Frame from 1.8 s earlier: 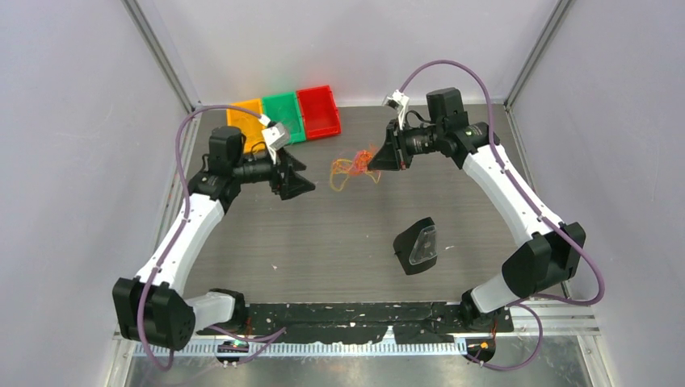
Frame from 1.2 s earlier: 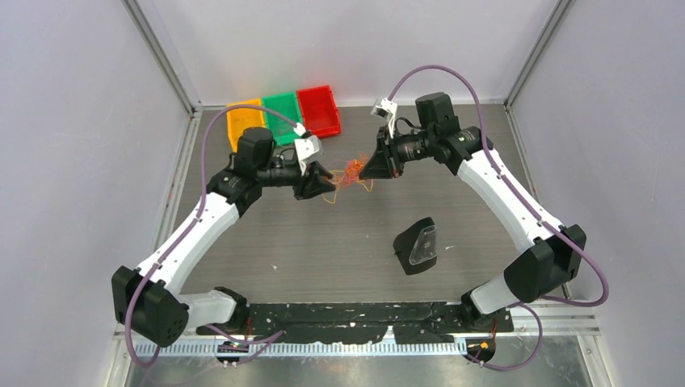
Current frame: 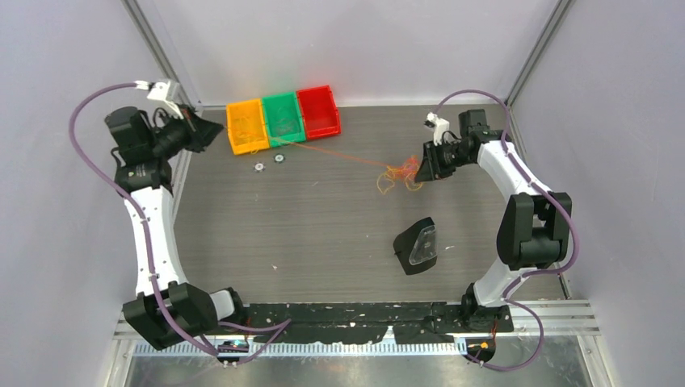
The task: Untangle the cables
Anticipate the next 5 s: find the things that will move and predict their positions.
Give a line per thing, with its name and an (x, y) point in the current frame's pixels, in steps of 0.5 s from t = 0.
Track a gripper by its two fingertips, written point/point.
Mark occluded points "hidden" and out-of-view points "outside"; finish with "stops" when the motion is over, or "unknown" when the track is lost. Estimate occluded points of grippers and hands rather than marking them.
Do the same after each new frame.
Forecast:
orange cable: (337, 155) (327, 163) (311, 153) (240, 165) (243, 160) (274, 133) (296, 115) (301, 115) (311, 116) (324, 122) (347, 141)
yellow cable: (398, 177) (390, 193) (398, 186) (423, 199) (433, 204) stops
pink cable: (406, 172) (401, 189) (403, 182) (430, 198) (440, 206) stops
robot's left gripper: (220, 124)/(221, 125) (182, 111)/(183, 111) (155, 112)/(156, 112) (141, 120)/(143, 120) (201, 68)/(203, 68) (261, 28)/(262, 28) (283, 25)/(284, 26) (279, 15)/(280, 16) (224, 87)/(225, 87) (292, 154)/(296, 154) (266, 98)/(288, 120)
robot's right gripper: (417, 180)/(420, 179) (441, 191)/(446, 190) (464, 195)/(465, 195) (497, 202)/(498, 202) (449, 187)/(450, 186) (409, 155)/(426, 144) (324, 138)/(335, 115) (302, 134)/(310, 121) (324, 108)/(324, 108) (327, 76)/(327, 76) (331, 93)/(332, 92)

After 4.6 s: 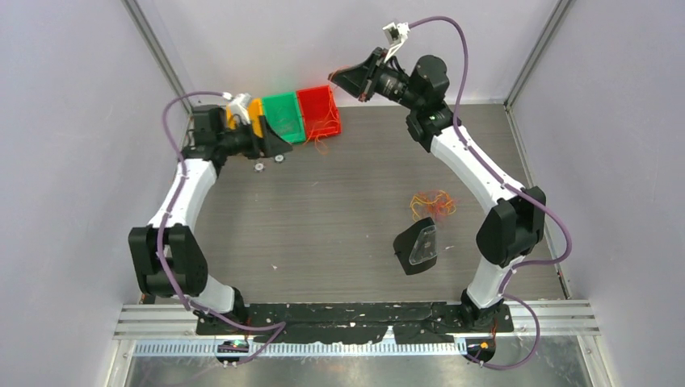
orange cable: (323, 124) (356, 147) (333, 134) (339, 119) (363, 108) (348, 116) (351, 98) (340, 90) (337, 90) (328, 99) (343, 113)
robot's left gripper: (276, 147)/(291, 146) (292, 99)/(310, 126) (326, 112)/(346, 128) (335, 112)/(336, 112) (330, 102)/(351, 124) (352, 95)/(370, 119) (357, 99)/(358, 101) (336, 63)/(337, 64) (328, 68)/(329, 69) (329, 83)/(330, 83) (344, 106)/(344, 106)
robot's right gripper: (329, 77)/(329, 77) (330, 93)/(331, 93) (325, 88)/(326, 88) (336, 74)/(336, 74) (353, 67)/(353, 67) (344, 63)/(344, 63) (358, 62)/(359, 62) (339, 121)/(340, 121) (363, 115)/(378, 104) (368, 97)/(387, 71) (345, 120)/(352, 78)

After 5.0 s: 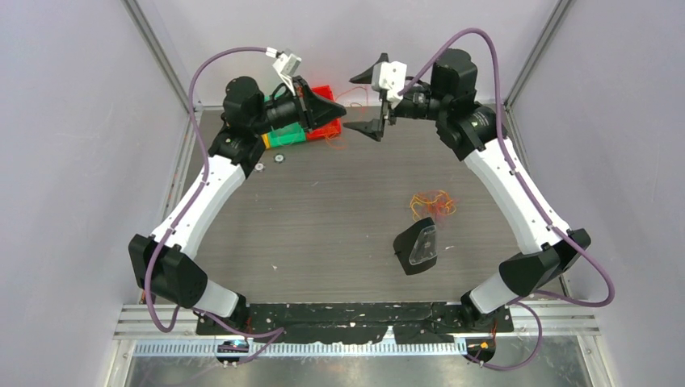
orange cable: (345, 114) (343, 110) (342, 105) (341, 104) (340, 121) (338, 149) (338, 167) (338, 173) (338, 174) (339, 177) (332, 153)
robot's left gripper: (345, 108)/(345, 109) (346, 100)/(347, 101) (345, 88)/(345, 88) (336, 79)/(336, 79) (291, 98)/(309, 115) (313, 144)/(322, 179) (330, 143)/(331, 185) (332, 151)/(329, 186) (330, 157)/(327, 184) (328, 173)/(328, 175) (320, 151)/(320, 153)
robot's right gripper: (344, 123)/(350, 81) (329, 140)/(333, 102) (319, 119)/(332, 93) (328, 110)/(329, 109) (335, 135)/(336, 134) (337, 162)/(337, 161) (336, 184)/(335, 182) (335, 186)/(334, 184) (336, 190)/(336, 188) (336, 189)/(335, 187) (342, 192)/(343, 160)

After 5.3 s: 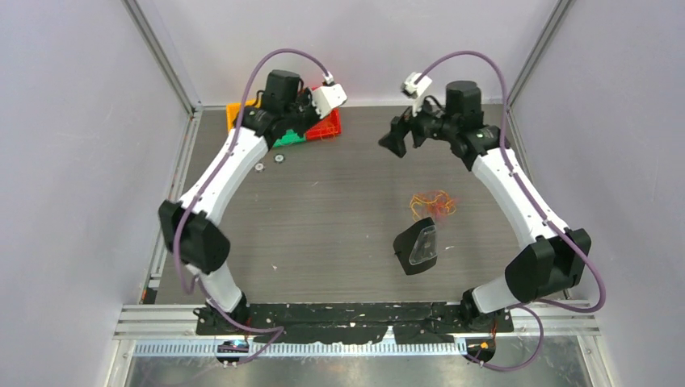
robot's left gripper: (314, 118)/(315, 119) (302, 91)/(303, 92) (302, 88)/(318, 106) (280, 75)/(306, 100) (292, 108)/(305, 110) (292, 115)/(304, 114) (295, 117)/(305, 115) (296, 116)/(309, 111) (300, 123)/(307, 119) (304, 121)/(308, 119) (310, 107)/(311, 107)
robot's right gripper: (378, 143)/(396, 121) (399, 150)/(421, 133) (408, 158)/(432, 142) (427, 194)/(450, 183) (428, 202)/(446, 194) stops

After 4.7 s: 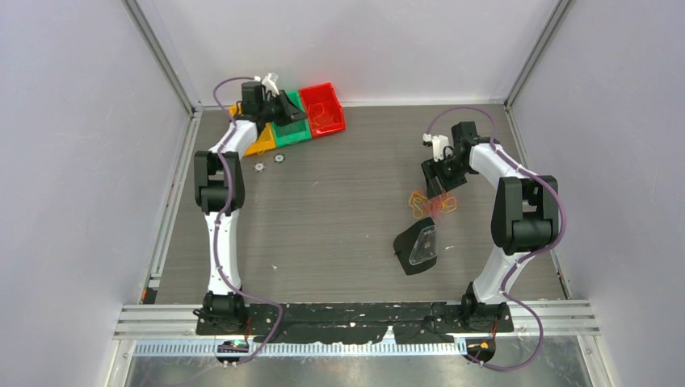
yellow cable: (431, 202) (431, 202) (431, 202) (431, 202) (431, 202) (430, 201) (406, 189) (365, 170) (347, 168) (341, 159) (344, 157)
pink cable: (435, 205) (435, 205) (435, 205) (435, 205) (435, 205) (433, 204) (412, 190) (369, 167) (354, 166) (316, 186) (296, 203)
robot's left gripper: (306, 116)/(308, 115) (308, 99)/(313, 97) (305, 98)/(313, 96) (308, 109)/(317, 106) (319, 105)/(321, 104) (313, 98)/(329, 93) (287, 67)/(312, 73) (318, 140)/(333, 156) (350, 161)/(355, 168) (310, 185)/(311, 186) (284, 210)/(285, 210)
robot's right gripper: (428, 197)/(443, 191) (428, 198)/(443, 191) (428, 199)/(442, 193) (428, 197)/(442, 191) (428, 197)/(442, 191) (431, 193)/(436, 191) (429, 163)/(429, 162) (379, 145)/(379, 145) (350, 151)/(350, 150) (382, 109)/(382, 108) (422, 85)/(422, 85)

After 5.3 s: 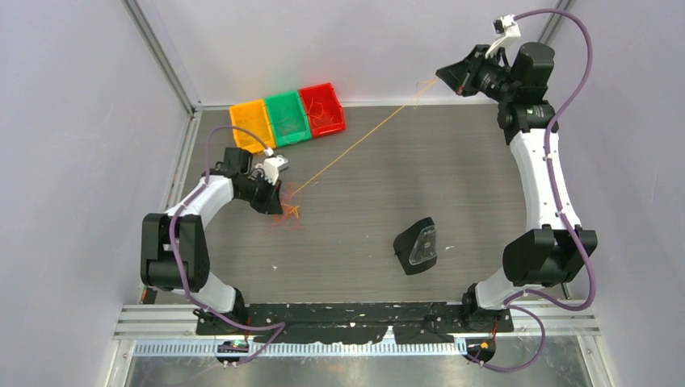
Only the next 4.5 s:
yellow cable: (348, 152) (355, 140) (387, 130) (395, 159) (394, 179) (383, 189) (382, 193) (385, 192) (404, 176) (417, 165)
pink cable: (286, 208) (284, 206) (327, 194) (352, 189) (359, 189) (348, 194) (350, 194) (346, 196) (330, 190) (319, 186)
robot's left gripper: (280, 211)/(281, 211) (276, 206)/(279, 209) (261, 212)/(270, 218) (293, 175)/(308, 191) (355, 177)/(371, 188) (327, 202)/(328, 203) (319, 198)/(329, 200) (339, 184)/(356, 188) (307, 196)/(312, 196) (278, 201)/(279, 201)
robot's right gripper: (441, 71)/(441, 71) (452, 58)/(452, 58) (491, 6)/(492, 6) (450, 79)/(450, 79) (452, 160)/(455, 158) (413, 172)/(428, 158) (376, 200)/(383, 187) (381, 194)/(381, 193) (406, 161)/(407, 161) (444, 130)/(445, 129)

